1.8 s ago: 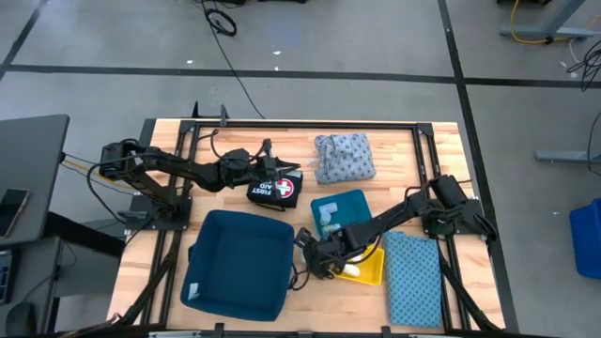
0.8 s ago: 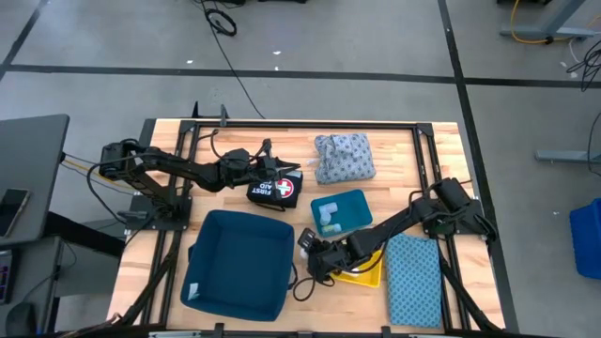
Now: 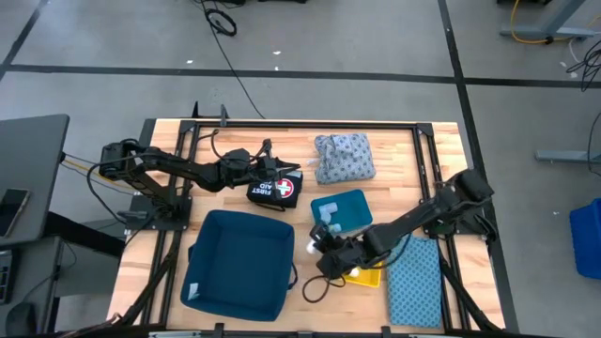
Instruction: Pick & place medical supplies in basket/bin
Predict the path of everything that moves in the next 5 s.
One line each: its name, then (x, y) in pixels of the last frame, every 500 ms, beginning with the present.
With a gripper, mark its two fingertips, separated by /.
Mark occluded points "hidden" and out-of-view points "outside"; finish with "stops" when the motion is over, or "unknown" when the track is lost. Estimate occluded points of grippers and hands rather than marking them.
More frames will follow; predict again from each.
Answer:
white gauze roll: (316, 247) (328, 251) (340, 255) (348, 257) (348, 258) (348, 258) hidden (348, 258) stops
robot's left gripper: (300, 165)/(300, 165) (300, 166)/(300, 166) (300, 165)/(300, 165) (300, 166)/(300, 166) (302, 175)/(302, 175) (257, 172)/(257, 172) (249, 179)/(249, 179) (246, 173)/(246, 173) (243, 164)/(243, 164) (241, 157)/(241, 157) (241, 159)/(241, 159)
robot's right gripper: (315, 245)/(315, 245) (343, 265)/(343, 265) (352, 268)/(352, 268) (354, 269)/(351, 262) (353, 275)/(348, 261) (352, 277)/(347, 264) (348, 270)/(343, 257) (349, 234)/(348, 220) (346, 187)/(349, 174) (346, 174)/(348, 160) (347, 156)/(352, 141)

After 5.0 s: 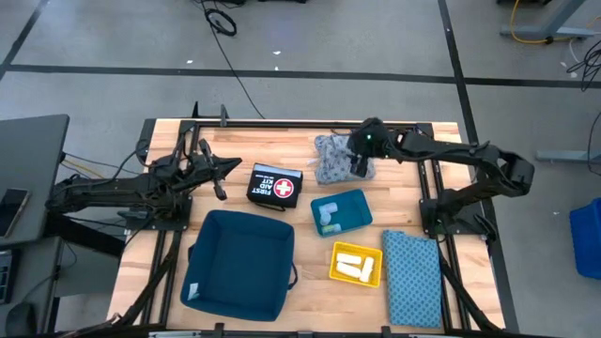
grey patterned folded gown: (345, 158) (345, 158) (345, 158) (341, 159) (335, 161) (334, 160) (333, 153) (335, 153) (339, 156) (342, 157) (343, 159)
robot's right gripper: (347, 156)/(352, 141) (360, 153)/(369, 142) (364, 154)/(375, 148) (353, 161)/(363, 156) (349, 164)/(355, 160) (348, 166)/(349, 166) (350, 148)/(350, 147) (354, 149)/(355, 149) (357, 152)/(358, 151) (355, 145)/(360, 137) (360, 159)/(363, 144)

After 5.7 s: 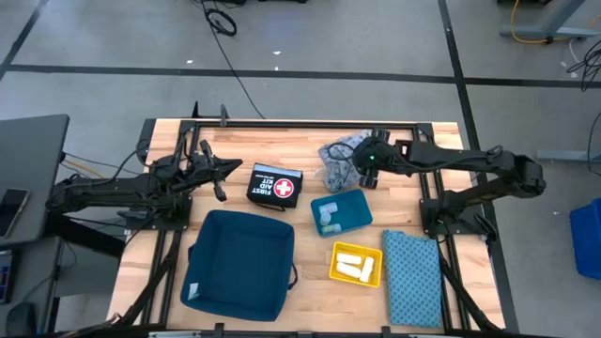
grey patterned folded gown: (346, 161) (346, 161) (346, 161) (345, 161) (345, 161) (345, 161) (345, 161) (343, 159) (341, 157) (339, 151) (334, 150)
robot's right gripper: (358, 162)/(361, 149) (351, 165)/(351, 164) (348, 176)/(348, 176) (347, 169)/(347, 169) (352, 162)/(353, 157) (372, 183)/(373, 167) (371, 183)/(371, 168) (362, 184)/(361, 170) (356, 172)/(356, 165) (356, 164)/(356, 163) (351, 152)/(351, 151)

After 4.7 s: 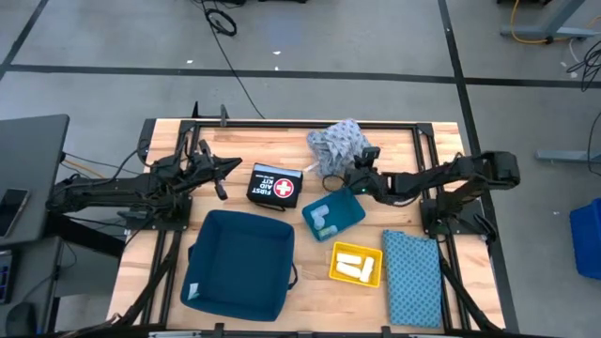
grey patterned folded gown: (338, 148) (331, 151) (320, 156) (304, 171) (296, 208) (310, 236) (311, 246) (288, 240) (263, 257) (254, 264) (246, 271)
robot's left gripper: (241, 159)/(241, 159) (242, 159)/(242, 159) (242, 160)/(242, 160) (246, 162)/(248, 169) (246, 158)/(249, 169) (258, 180)/(255, 192) (280, 192)/(275, 204) (273, 169)/(271, 182) (258, 147)/(258, 159) stops
robot's right gripper: (354, 158)/(354, 157) (350, 151)/(350, 151) (342, 154)/(342, 153) (326, 162)/(327, 161) (313, 194)/(313, 193) (317, 219)/(317, 219) (320, 222)/(320, 221) (296, 219)/(296, 219) (268, 236)/(267, 236) (254, 252)/(254, 251) (261, 254)/(253, 241)

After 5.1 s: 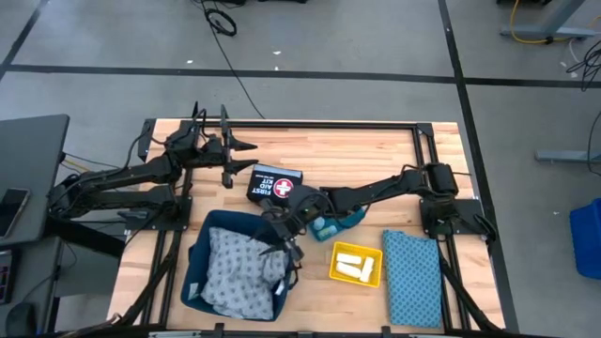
white gauze roll: (348, 258) (348, 258) (348, 258) (348, 258) (348, 258) (348, 258) (323, 252) stops
blue patterned folded gown: (412, 279) (412, 279) (412, 279) (412, 279) (414, 278) (415, 260) (391, 219) (388, 214) (384, 209) (381, 204) (381, 204)
small teal tray with bandage rolls: (333, 214) (333, 214) (333, 214) (333, 214) (333, 214) (333, 214) (327, 206) (324, 203) (321, 201) stops
small yellow tray with gauze rolls: (356, 264) (356, 264) (356, 264) (356, 264) (356, 264) (356, 264) (334, 254) stops
robot's right gripper: (260, 255)/(251, 240) (276, 243)/(275, 242) (333, 235)/(333, 235) (382, 254)/(382, 253) (402, 277)/(402, 277) (403, 250)/(403, 250) (385, 209)/(385, 209) (379, 195)/(379, 195) (368, 220)/(368, 219) (376, 244)/(376, 226) (378, 235)/(377, 218)

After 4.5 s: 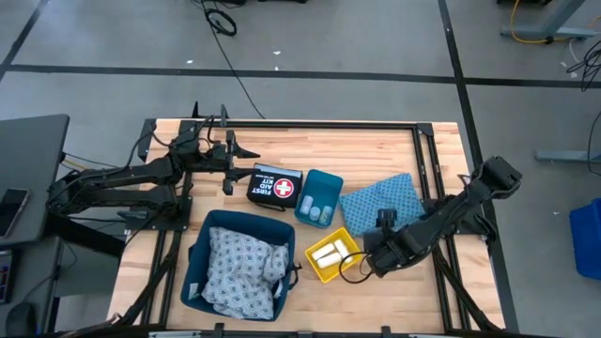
white gauze roll: (323, 252) (322, 251) (321, 245) (323, 233) (323, 232) (324, 231) (324, 231) (324, 231) hidden hidden hidden
blue patterned folded gown: (381, 204) (381, 204) (381, 204) (386, 202) (375, 197) (364, 192) (351, 185) (341, 185) (321, 206) (298, 231) (275, 256)
small yellow tray with gauze rolls: (334, 254) (334, 254) (332, 247) (332, 237) stops
robot's right gripper: (376, 244)/(376, 226) (378, 235)/(377, 218) (376, 228)/(377, 217) (382, 216)/(382, 215) (382, 202)/(382, 202) (369, 192)/(370, 191) (359, 185)/(359, 184) (348, 184)/(349, 183) (321, 215)/(321, 214) (292, 243)/(292, 243) (278, 253)/(278, 252)

